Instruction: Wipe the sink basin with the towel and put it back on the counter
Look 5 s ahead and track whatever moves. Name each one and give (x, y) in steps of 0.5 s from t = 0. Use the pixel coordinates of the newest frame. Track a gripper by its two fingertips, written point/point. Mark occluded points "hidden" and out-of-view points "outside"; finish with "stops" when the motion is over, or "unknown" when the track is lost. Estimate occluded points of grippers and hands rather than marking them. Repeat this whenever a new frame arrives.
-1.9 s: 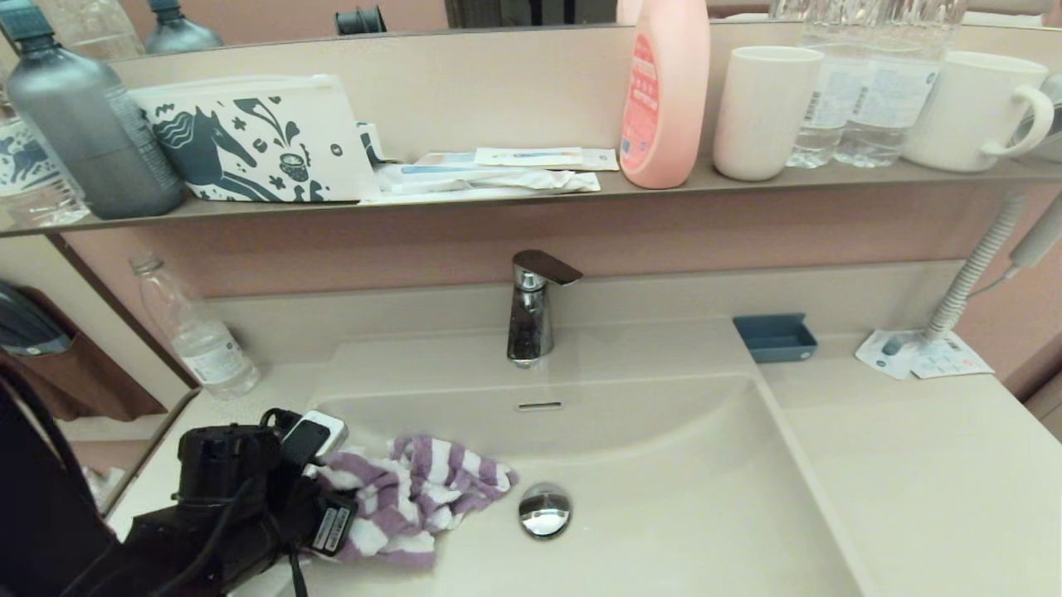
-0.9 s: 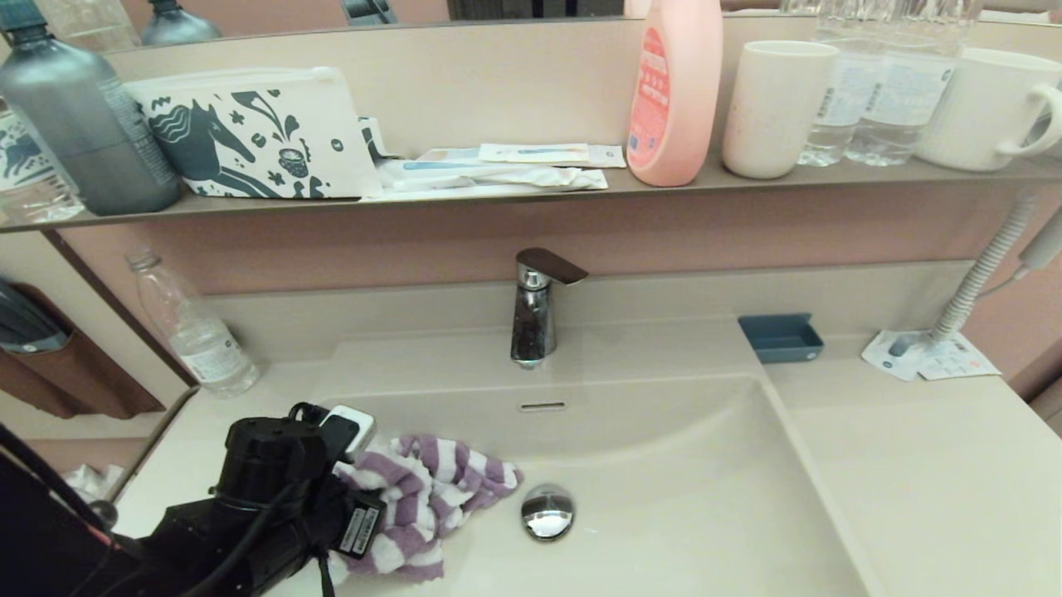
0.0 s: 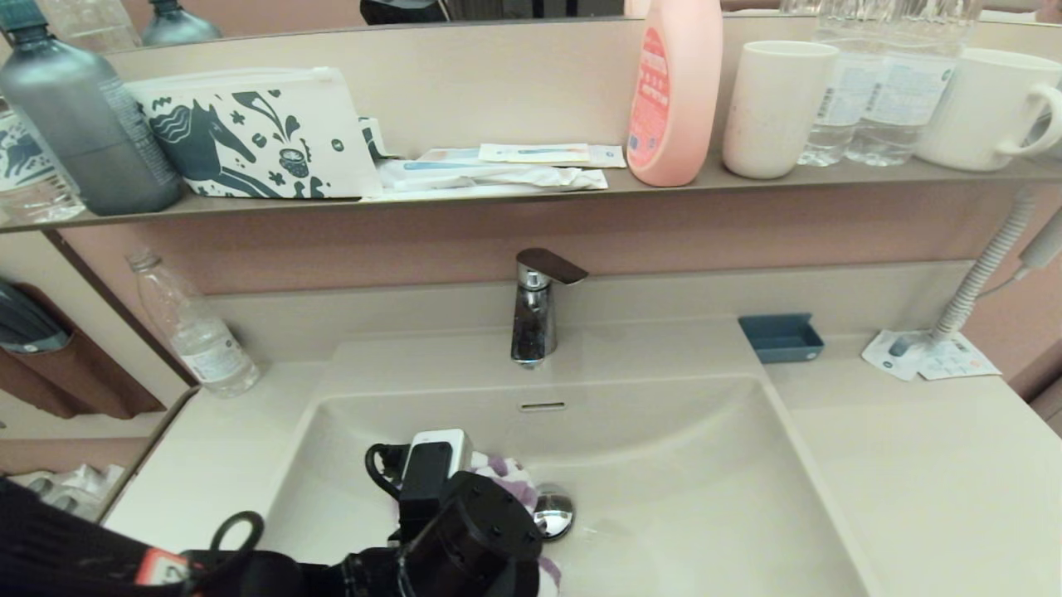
purple and white striped towel: (476, 527) (504, 504) (560, 501) (587, 481) (587, 472) (573, 473) (556, 475) (516, 492) (464, 494) (442, 488) (455, 483)
robot's left gripper: (474, 516)/(493, 516) (556, 467)/(574, 466) (611, 463)/(628, 462) (621, 411)/(636, 410) (619, 418)/(634, 417) (588, 415)/(602, 415) (535, 433)/(550, 432) (476, 451)/(490, 450) (406, 446)/(420, 445) (367, 428)/(382, 427) (418, 419)/(433, 419)

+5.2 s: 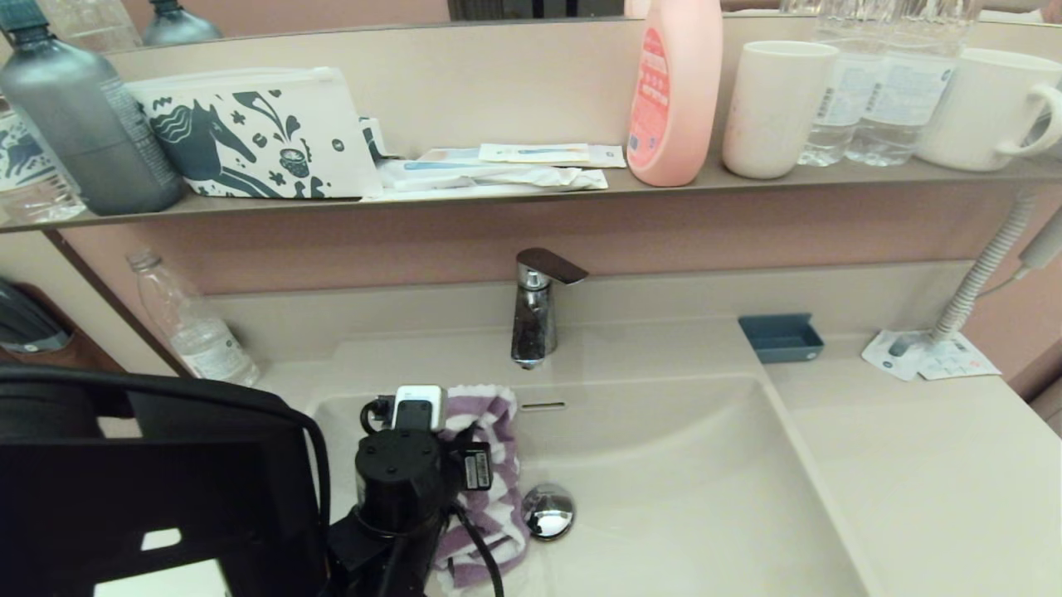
purple and white striped towel: (468, 483) (492, 474) (507, 469) (489, 476) (457, 484) (428, 490) (399, 497) (405, 492) (416, 485) (439, 484) (454, 485)
robot's left gripper: (446, 421)/(461, 421) (507, 419)/(522, 420) (543, 418)/(559, 419) (494, 416)/(509, 417) (406, 433)/(421, 433) (344, 449)/(360, 448) (300, 475)/(317, 473) (319, 434)/(336, 434) (353, 411)/(369, 414) (414, 435)/(430, 440) (438, 432)/(455, 438)

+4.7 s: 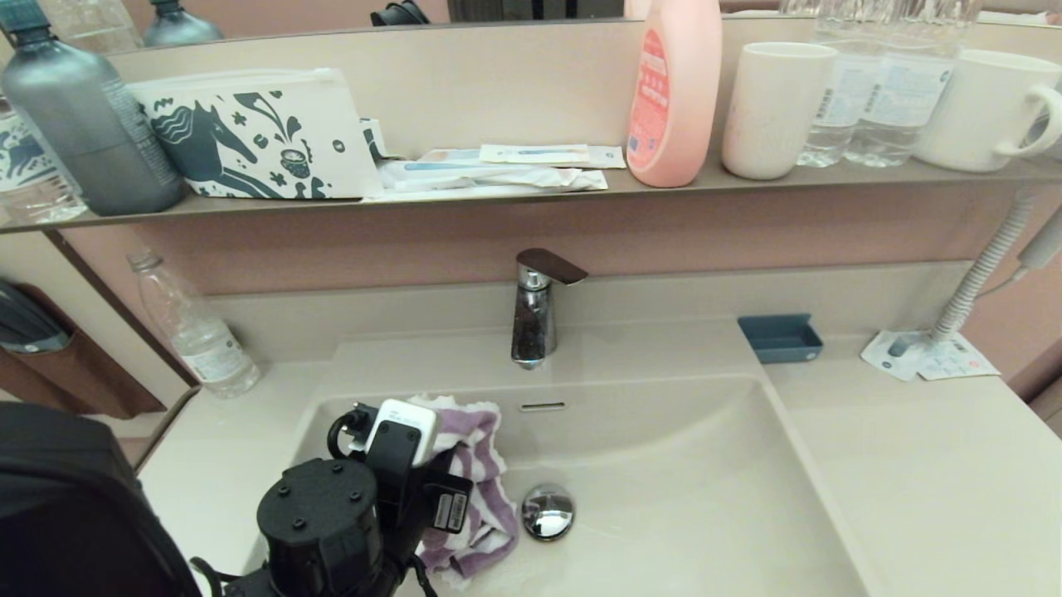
purple and white striped towel: (451, 486) (456, 484) (459, 480) (464, 489) (481, 516) (508, 528) (537, 539) (498, 538) (423, 537) (390, 531) (327, 534)
robot's left gripper: (428, 430)/(445, 435) (439, 427)/(456, 432) (441, 418)/(458, 423) (453, 435)/(470, 440) (468, 488)/(486, 491) (567, 555)/(586, 554) (645, 545)/(662, 544) (562, 574)/(578, 573) outside (350, 578)/(368, 578) (200, 527)/(225, 524)

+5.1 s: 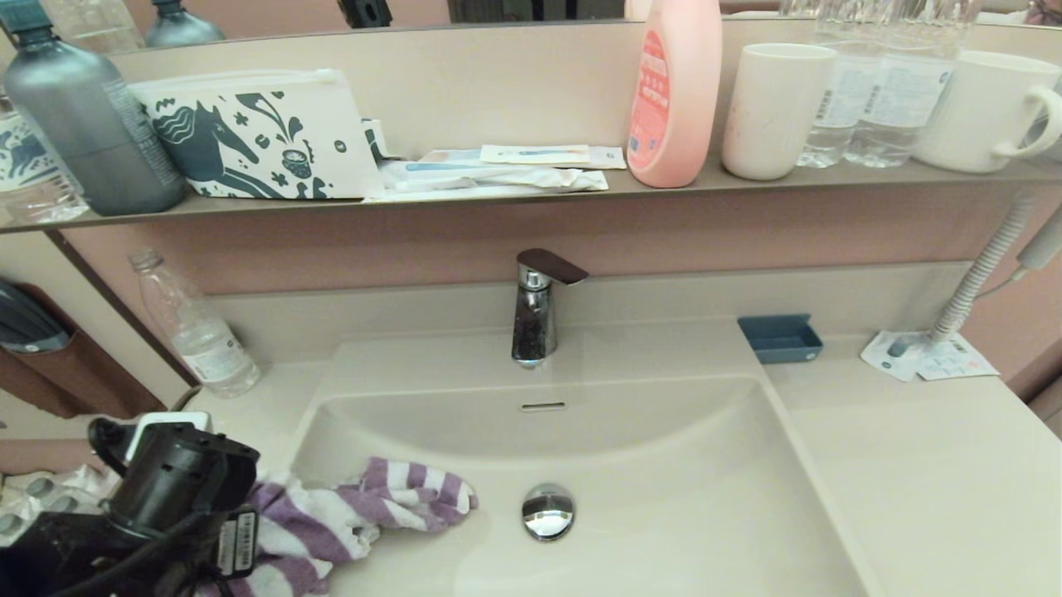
purple and white striped towel: (319, 534) (256, 525) (169, 479) (34, 493) (33, 527) (41, 562) (30, 573) (17, 583) (25, 584) (30, 572) (32, 551)
robot's left gripper: (179, 525)/(205, 522) (44, 509)/(78, 503) outside outside outside outside outside outside outside outside outside

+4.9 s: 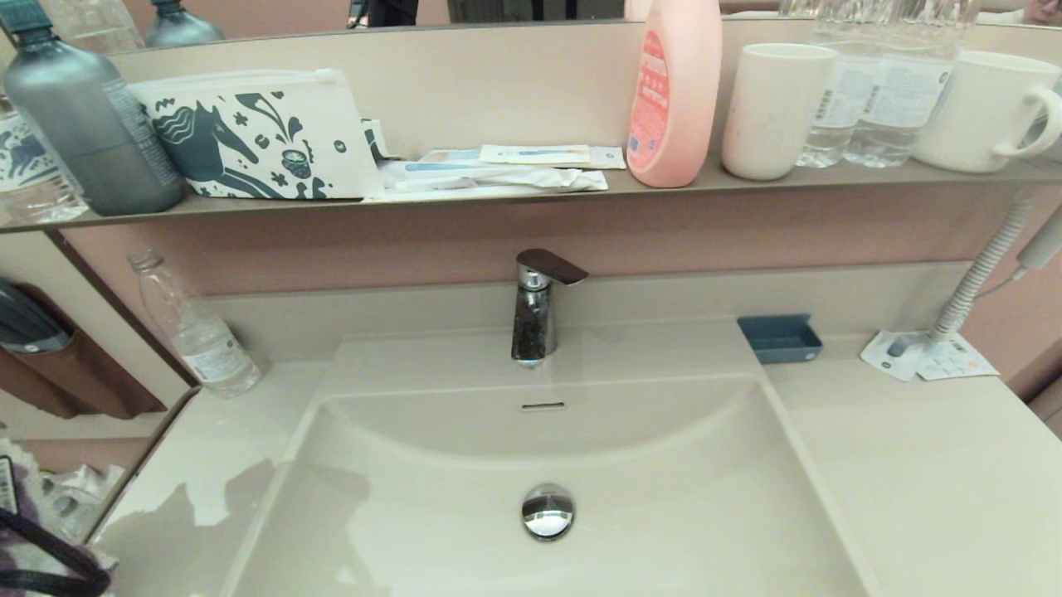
purple and white striped towel: (30, 547) (39, 561) (47, 571) (54, 578) (55, 579) (55, 579) (55, 579) (55, 579) (58, 579) (58, 579) hidden
robot's left gripper: outside outside outside outside outside/(66, 589) outside/(80, 584) outside/(87, 568) outside/(59, 584) outside outside/(33, 580) outside/(65, 563)

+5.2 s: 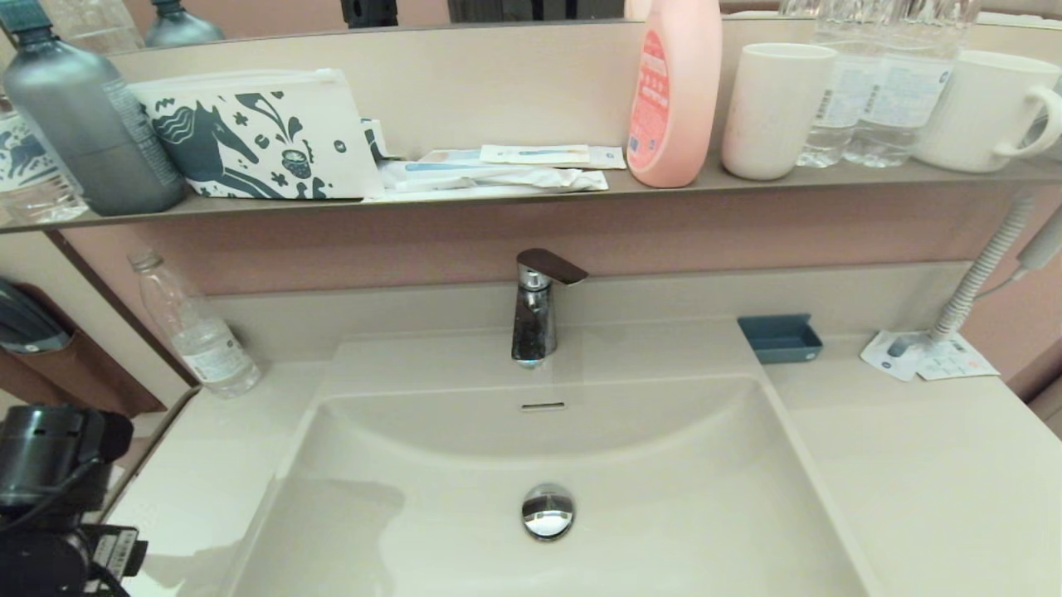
robot's left gripper: outside/(99, 557) outside/(140, 552) (42, 548)/(129, 546) (107, 534)/(110, 534) (153, 513)/(156, 513) (133, 522)/(135, 522) (88, 543)/(91, 543) outside outside outside outside

